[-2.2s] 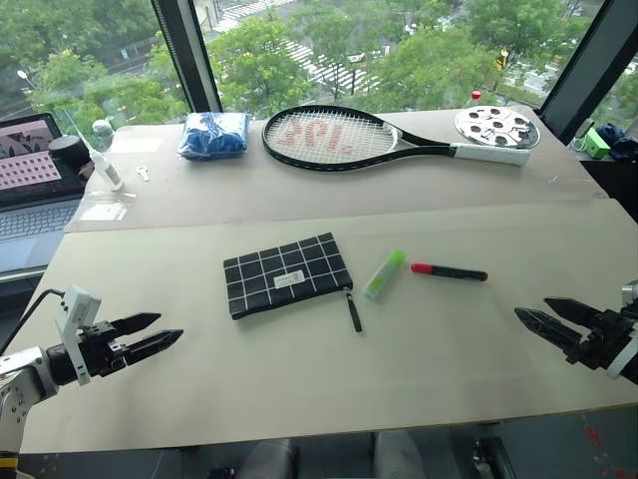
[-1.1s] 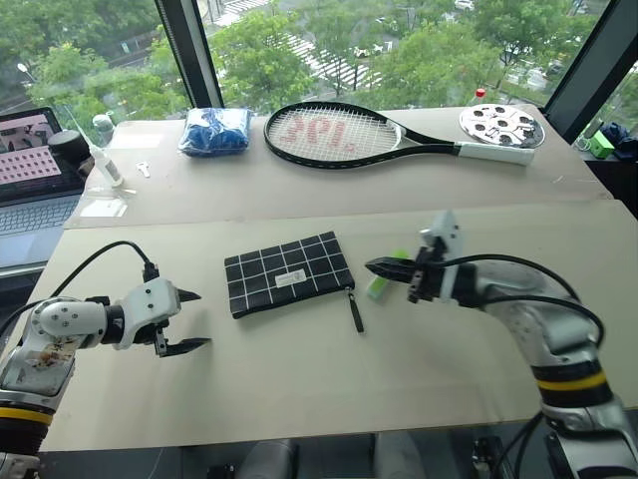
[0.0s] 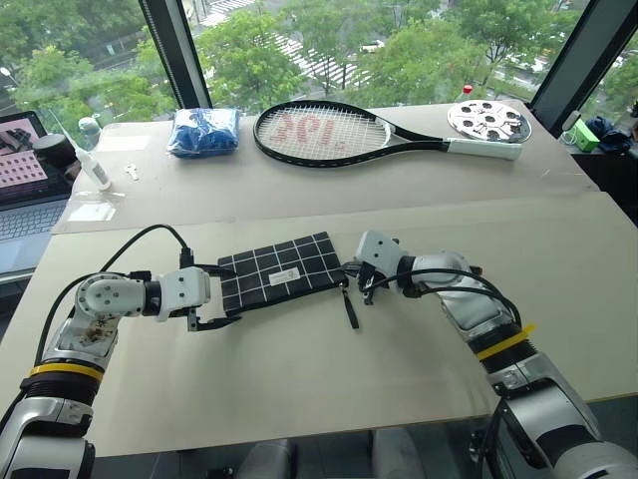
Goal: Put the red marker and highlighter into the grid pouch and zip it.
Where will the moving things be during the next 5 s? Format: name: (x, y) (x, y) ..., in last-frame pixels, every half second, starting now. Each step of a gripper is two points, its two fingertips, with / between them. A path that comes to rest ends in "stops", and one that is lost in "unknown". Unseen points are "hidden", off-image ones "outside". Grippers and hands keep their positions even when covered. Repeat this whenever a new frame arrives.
black grid pouch: (283, 274) (281, 267) (278, 257) (280, 246) (283, 241) (286, 238) (290, 238) (291, 237) (294, 236) (302, 241) (299, 239)
left gripper: (242, 317)/(236, 273) (245, 304)/(240, 279) (244, 290)/(240, 286) (244, 278)/(241, 274) (247, 271)/(244, 267) (249, 266)/(246, 262) (252, 264)/(249, 261) stops
right gripper: (329, 273)/(332, 268) (336, 265)/(341, 258) (344, 255)/(352, 245) (338, 251)/(357, 234) (328, 255)/(352, 237) (331, 253)/(356, 238) (322, 257)/(337, 244) (314, 251)/(317, 247) (291, 254)/(294, 250) (273, 275)/(276, 271) (317, 268)/(325, 256)

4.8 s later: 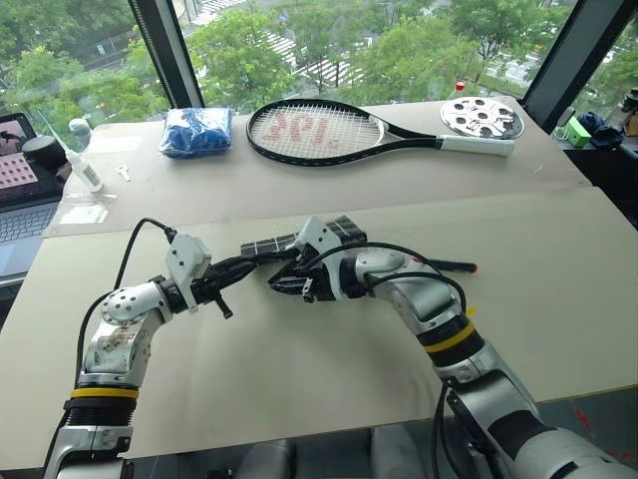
black grid pouch: (304, 242) (292, 234) (294, 242) (293, 242) (292, 244) (295, 244) (301, 246) (301, 243) (303, 253) (300, 249) (303, 243)
red-capped marker: (445, 267) (445, 267) (445, 267) (445, 267) (442, 263) (397, 267) (380, 243) (372, 233) hidden hidden hidden
left gripper: (257, 262)/(254, 258) (249, 261)/(246, 257) (251, 270)/(248, 266) (251, 270)/(248, 266) (248, 270)/(245, 266) (252, 272)/(249, 268) (262, 276)/(259, 272) (266, 275)/(263, 271) (268, 277)/(265, 273) (268, 275)/(265, 271) (265, 267)/(262, 263)
right gripper: (270, 286)/(273, 282) (388, 242)/(402, 216) (445, 274)/(462, 247) (431, 276)/(443, 252) (435, 267)/(441, 259) (390, 275)/(392, 260) (372, 251)/(374, 237) (367, 238)/(370, 227) (311, 267)/(317, 251) (321, 255)/(334, 228) (386, 215)/(399, 192)

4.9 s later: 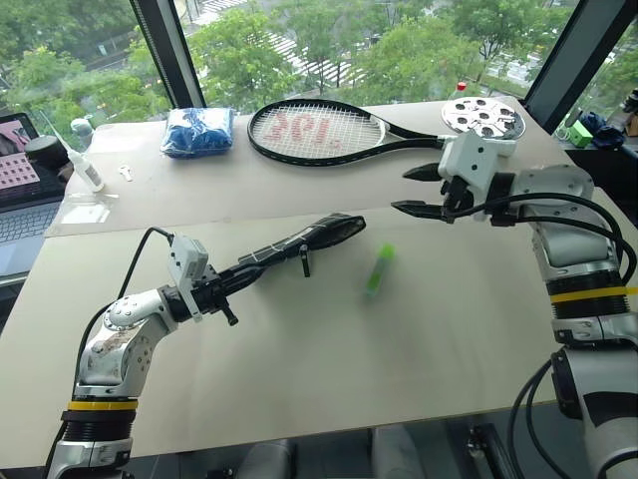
green highlighter: (383, 272) (383, 272) (383, 272) (381, 269) (380, 267) (377, 252) (369, 248) (353, 254) (337, 260) (325, 261) hidden
right gripper: (391, 204)/(402, 176) (370, 253)/(390, 243) (369, 266)/(392, 259) (372, 271)/(388, 264) (374, 274)/(385, 268) (380, 261)/(385, 246) (375, 258)/(378, 237) (354, 263)/(357, 244) (332, 269)/(337, 250) (315, 272)/(323, 253) (310, 277)/(322, 258)

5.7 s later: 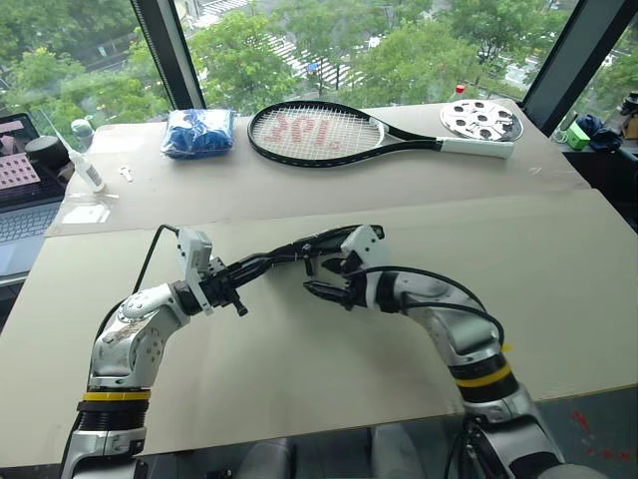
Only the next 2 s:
black grid pouch: (317, 247) (316, 245) (316, 246) (323, 249) (347, 267)
left gripper: (272, 261)/(269, 257) (273, 262)/(270, 258) (275, 264)/(272, 260) (283, 272)/(280, 268) (310, 293)/(307, 289)
right gripper: (303, 284)/(321, 263) (297, 268)/(304, 260) (330, 260)/(333, 255) (410, 254)/(415, 245) (459, 302)/(466, 283)

